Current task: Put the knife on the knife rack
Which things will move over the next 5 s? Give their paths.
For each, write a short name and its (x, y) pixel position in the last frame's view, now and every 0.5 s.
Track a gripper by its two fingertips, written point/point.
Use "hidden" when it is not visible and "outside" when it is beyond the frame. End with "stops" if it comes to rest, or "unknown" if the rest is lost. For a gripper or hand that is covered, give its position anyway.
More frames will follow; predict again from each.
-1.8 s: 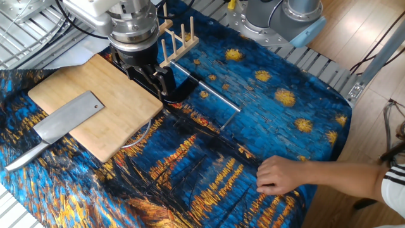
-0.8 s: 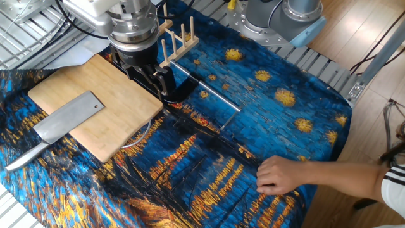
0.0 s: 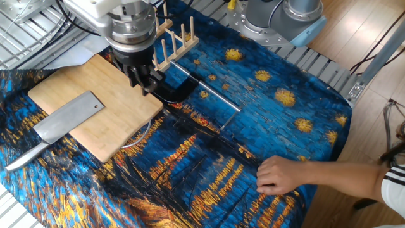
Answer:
gripper: (141, 87)/(141, 86) (138, 86)/(138, 86) (138, 86)/(138, 86) (144, 88)/(144, 87) (144, 88)/(144, 88) (138, 92)/(138, 91) (136, 93)/(135, 92) (127, 100)/(127, 99) (120, 128)/(120, 128) (120, 129)/(119, 128) (116, 130)/(115, 129)

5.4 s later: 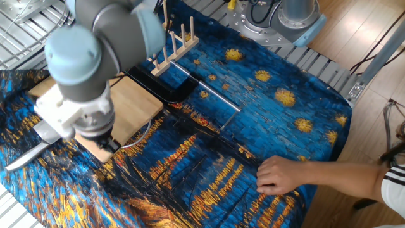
gripper: (103, 145)/(103, 145) (109, 151)/(108, 151) (110, 148)/(110, 148) (111, 153)/(106, 147) (120, 160)/(108, 148) (122, 162)/(106, 149) (120, 164)/(105, 151) (118, 168)/(103, 156) (115, 176)/(98, 164) (116, 176)/(97, 164) (118, 171)/(100, 159)

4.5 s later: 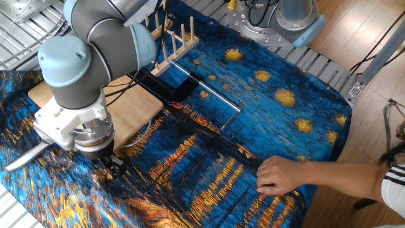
gripper: (116, 176)/(97, 164) (118, 171)/(100, 159) (113, 179)/(93, 166) (112, 179)/(92, 166) (112, 158)/(91, 144) (103, 138)/(93, 132) (89, 129)/(89, 129) (85, 128)/(84, 128) (82, 124)/(81, 124) (75, 129)/(70, 125) (60, 146)/(50, 139)

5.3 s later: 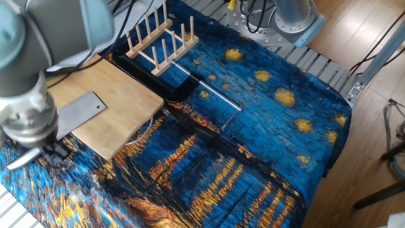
gripper: (56, 155)/(46, 148) (51, 162)/(40, 154) (49, 163)/(35, 152) (49, 164)/(34, 152) (47, 166)/(31, 154) (48, 170)/(32, 158) (46, 167)/(36, 159) (46, 174)/(31, 161) (57, 164)/(42, 150) (60, 154)/(45, 141) (58, 153)/(43, 141)

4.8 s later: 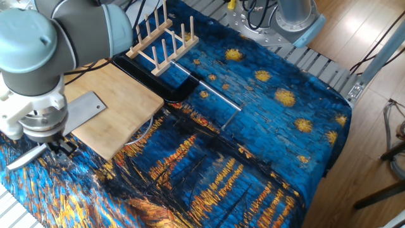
gripper: (59, 154)/(44, 142) (53, 149)/(35, 136) (50, 146)/(31, 132) (47, 137)/(28, 123) (49, 134)/(31, 119) (52, 138)/(35, 122) (54, 145)/(37, 130) (55, 147)/(39, 132) (58, 144)/(42, 129) (61, 145)/(45, 130) (63, 144)/(48, 130)

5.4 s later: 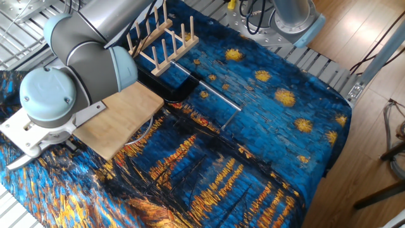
gripper: (64, 145)/(48, 131) (63, 144)/(47, 131) (62, 151)/(42, 139) (57, 143)/(37, 130) (59, 143)/(39, 129) (60, 145)/(41, 131) (59, 146)/(40, 131) (58, 146)/(39, 131) (57, 146)/(38, 131) stops

